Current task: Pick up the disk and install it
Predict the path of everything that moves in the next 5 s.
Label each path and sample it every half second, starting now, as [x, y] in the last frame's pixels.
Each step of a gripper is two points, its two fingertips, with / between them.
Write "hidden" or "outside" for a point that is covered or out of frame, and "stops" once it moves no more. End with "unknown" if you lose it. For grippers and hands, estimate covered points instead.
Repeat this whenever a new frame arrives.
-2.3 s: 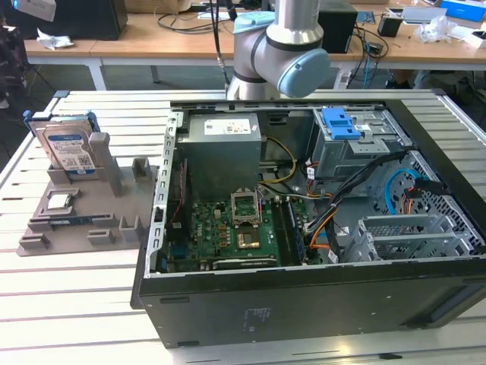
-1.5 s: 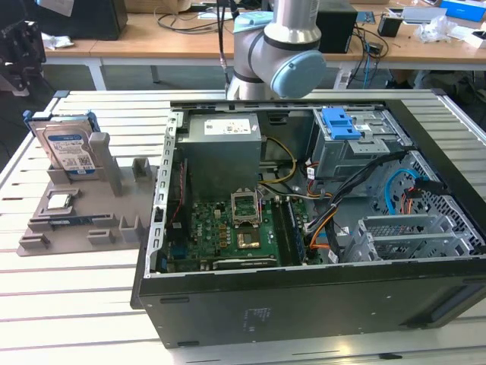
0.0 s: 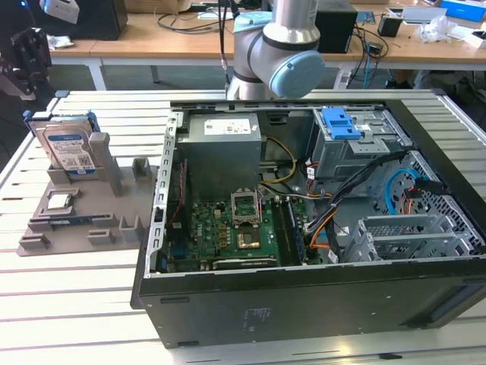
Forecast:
black two-finger gripper: [28, 99]/[41, 81] [29, 106]/[42, 90] [33, 114]/[45, 98] [40, 123]/[48, 106] [42, 127]/[50, 111] [44, 131]/[52, 115] [47, 136]/[55, 120] [49, 140]/[57, 124] [51, 141]/[58, 127] stops

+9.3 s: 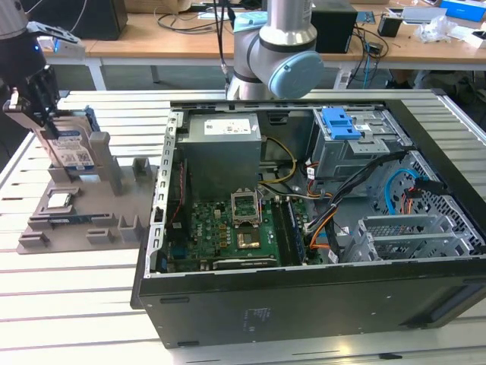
hard disk in blue caddy: [69, 144] [67, 138] [65, 134] [63, 129] [61, 125] [58, 120] [56, 114] [54, 108] [52, 101] [49, 94] [47, 87]
black two-finger gripper: [51, 138]/[56, 127] [48, 133]/[53, 122] [44, 128]/[50, 117] [42, 123]/[47, 112] [39, 118]/[44, 106] [36, 112]/[41, 100] [32, 106]/[37, 94] [29, 99]/[34, 87] [25, 92]/[30, 81] [21, 84]/[26, 73] [16, 77]/[22, 65]

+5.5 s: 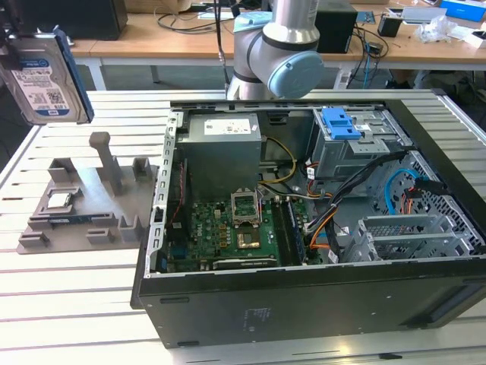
hard disk in blue caddy: [45, 81] [42, 74] [40, 67] [38, 60] [35, 53] [33, 46] [31, 40] [30, 35] [28, 31] [27, 27] [26, 23]
black two-finger gripper: [12, 69]/[17, 58] [9, 63]/[14, 51] [7, 59]/[12, 47] outside outside outside outside outside outside outside outside

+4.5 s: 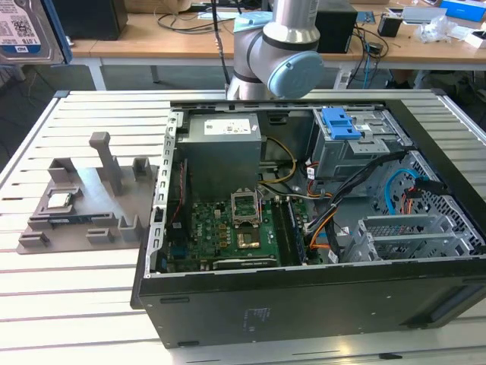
hard disk in blue caddy: [27, 27] [26, 23] [25, 20] [25, 16] [24, 12] [23, 9] [23, 9] [28, 8] [36, 8] [46, 8] [59, 8]

